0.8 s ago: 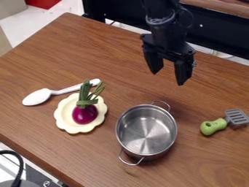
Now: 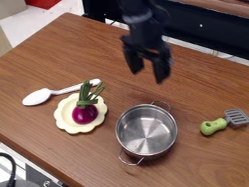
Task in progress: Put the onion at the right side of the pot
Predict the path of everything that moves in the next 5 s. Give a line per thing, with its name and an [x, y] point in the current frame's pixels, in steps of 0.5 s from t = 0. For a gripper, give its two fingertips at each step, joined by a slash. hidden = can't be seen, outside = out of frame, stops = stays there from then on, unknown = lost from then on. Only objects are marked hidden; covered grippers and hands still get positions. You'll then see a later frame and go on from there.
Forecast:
purple toy onion with green leaves: [86, 107] [86, 107] [86, 107] [86, 107] [86, 107] [88, 105] [110, 86] [147, 75] [174, 106] [195, 139] [200, 148]
black robot gripper: [135, 73]/[159, 83] [103, 74]/[122, 84] [84, 77]/[97, 88] [84, 87]/[93, 93] [84, 96]/[89, 99] [85, 94]/[90, 97] [106, 72]/[110, 74] [143, 59]/[148, 61] [172, 92]/[177, 94] [194, 126]/[199, 129] [200, 134]/[206, 137]

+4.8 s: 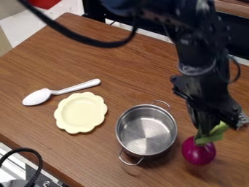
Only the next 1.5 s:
purple toy onion with green leaves: [201, 144] [200, 153] [199, 159] [200, 159]
black robot gripper: [200, 131]/[206, 134] [200, 139]/[207, 142] [195, 135]/[210, 143] [184, 118]/[215, 135]

